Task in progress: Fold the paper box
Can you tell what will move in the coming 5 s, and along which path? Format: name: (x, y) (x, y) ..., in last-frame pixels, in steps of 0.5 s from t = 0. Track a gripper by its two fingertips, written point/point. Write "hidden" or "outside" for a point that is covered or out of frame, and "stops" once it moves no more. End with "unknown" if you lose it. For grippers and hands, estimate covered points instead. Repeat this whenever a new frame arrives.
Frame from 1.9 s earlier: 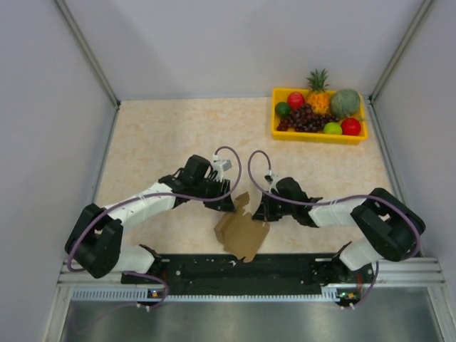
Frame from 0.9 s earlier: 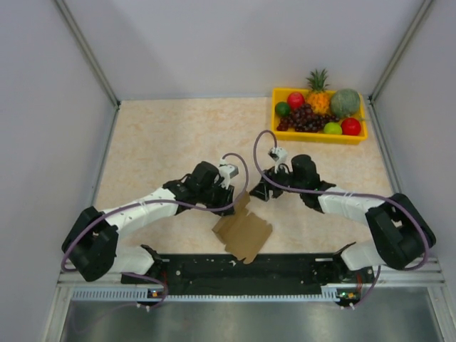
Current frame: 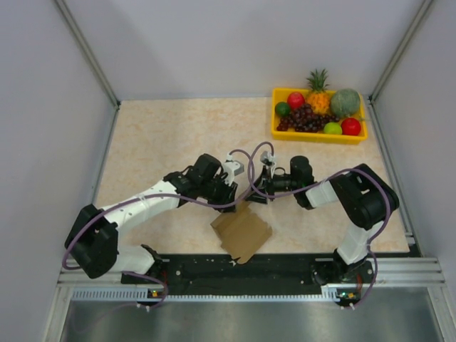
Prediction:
brown cardboard box: (241, 231) (239, 229) (235, 225) (233, 223) (231, 219) (223, 206) (223, 207) (224, 212) (226, 216) (227, 220) (229, 221)
robot's left gripper: (231, 207)/(235, 210) (230, 206)/(234, 209) (230, 205)/(238, 210) (224, 200)/(233, 206) (211, 195)/(228, 203) (200, 198)/(215, 201) (195, 193)/(210, 195) (222, 179)/(233, 190) (220, 180)/(233, 194) (225, 193)/(235, 206) (225, 197)/(231, 204)
robot's right gripper: (244, 197)/(245, 192) (244, 195)/(244, 195) (246, 194)/(246, 194) (246, 192)/(246, 192) (247, 190)/(247, 190) (248, 184)/(248, 184) (248, 186)/(248, 186) (246, 191)/(246, 191) stops

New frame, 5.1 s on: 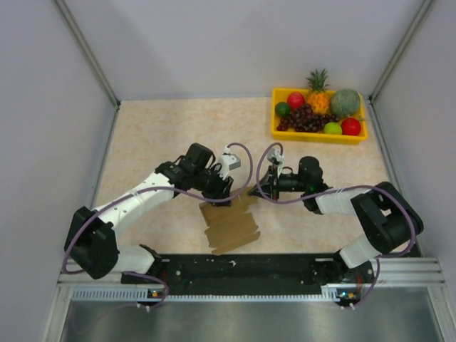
brown cardboard box: (229, 221) (234, 218) (237, 215) (238, 216) (241, 214) (242, 214) (250, 214) (250, 213) (243, 213) (241, 214) (242, 217)
robot's left gripper: (226, 199)/(231, 205) (227, 198)/(229, 201) (229, 196)/(232, 199) (230, 198)/(233, 201) (231, 199)/(234, 203) (228, 198)/(237, 207) (229, 207)/(240, 213) (229, 206)/(240, 209) (230, 203)/(237, 205) (233, 205)/(238, 206) (232, 209)/(241, 211)
robot's right gripper: (247, 192)/(247, 192) (246, 189)/(247, 187) (246, 190)/(247, 187) (246, 192)/(247, 189) (246, 192)/(247, 192) (250, 191)/(250, 191) (259, 198)/(259, 198) (262, 203)/(262, 203) (257, 203)/(261, 201) (260, 204)/(263, 203) (245, 195)/(249, 191)

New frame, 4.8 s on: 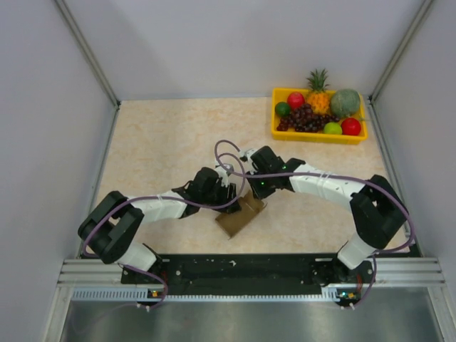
brown cardboard box: (240, 214) (244, 219) (246, 220) (249, 222) (250, 224) (252, 215) (253, 201) stops
robot's left gripper: (232, 206)/(241, 208) (230, 211)/(241, 213) (230, 218)/(241, 219) (234, 224)/(244, 224) (224, 214)/(238, 213) (208, 191)/(224, 189) (213, 190)/(227, 189) (224, 193)/(227, 192) (226, 193)/(227, 193) stops
robot's right gripper: (255, 197)/(257, 195) (248, 177)/(261, 172) (266, 189)/(281, 189) (261, 217)/(277, 218) (267, 212)/(274, 211) (265, 201)/(265, 201) (255, 174)/(255, 174) (247, 177)/(250, 170) (259, 175)/(270, 168) (253, 204)/(253, 204) (248, 202)/(248, 202)

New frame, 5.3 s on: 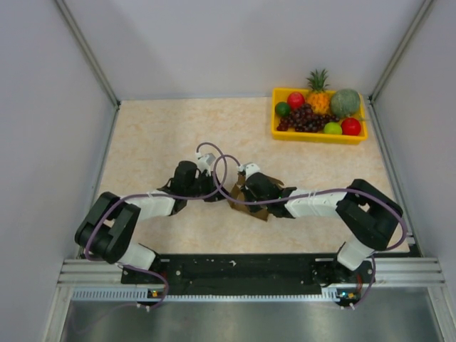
brown cardboard box: (255, 197) (257, 197) (257, 198) (257, 199) (259, 202) (262, 206) stops
robot's left gripper: (231, 195)/(231, 195) (239, 197)/(243, 197) (239, 196)/(239, 196) (237, 195)/(238, 195) (234, 195)/(241, 195) (237, 198)/(244, 199) (239, 202)/(247, 204) (243, 204)/(250, 206) (243, 201)/(248, 202) (240, 202)/(248, 204) (239, 204)/(248, 207)
robot's right gripper: (246, 203)/(246, 203) (245, 203)/(245, 203) (245, 204)/(245, 204) (245, 204)/(245, 204) (246, 205)/(246, 205) (253, 205)/(253, 205) (261, 213)/(261, 213) stops

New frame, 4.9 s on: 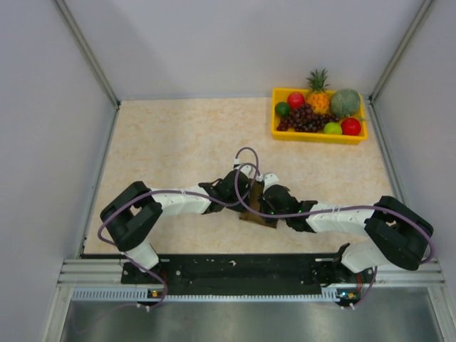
robot's left gripper: (240, 204)/(248, 206) (242, 206)/(245, 207) (244, 204)/(245, 204) (236, 202)/(245, 205) (236, 208)/(246, 211) (240, 208)/(240, 208) (237, 202)/(243, 204) (232, 206)/(241, 209) (231, 212)/(243, 217) (237, 212)/(237, 212) (229, 209)/(237, 212)

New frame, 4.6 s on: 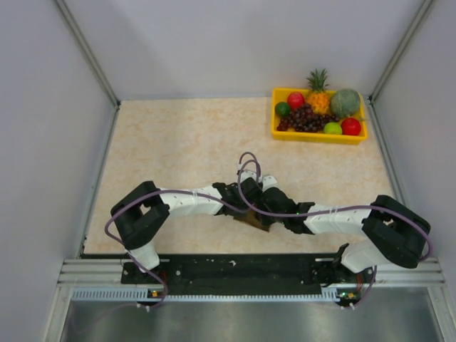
brown cardboard box: (256, 208) (255, 207) (253, 206) (253, 206) (254, 206) (254, 206) (254, 206) (253, 205) (252, 202) (251, 199) (249, 195)
robot's left gripper: (237, 211)/(237, 211) (226, 211)/(236, 214) (215, 209)/(221, 211) (206, 208)/(214, 207) (214, 192)/(226, 191) (226, 183)/(236, 190) (227, 184)/(234, 191) (232, 190)/(234, 192) (233, 190)/(233, 190) (233, 186)/(233, 186) (233, 185)/(233, 185)
robot's right gripper: (256, 216)/(256, 216) (255, 216)/(255, 216) (254, 215)/(254, 215) (255, 193)/(255, 193) (277, 192)/(291, 189) (275, 198)/(285, 193) (274, 196)/(280, 192) (274, 197)/(274, 196) (274, 193)/(274, 193) (272, 188)/(272, 188) (270, 187)/(270, 187)

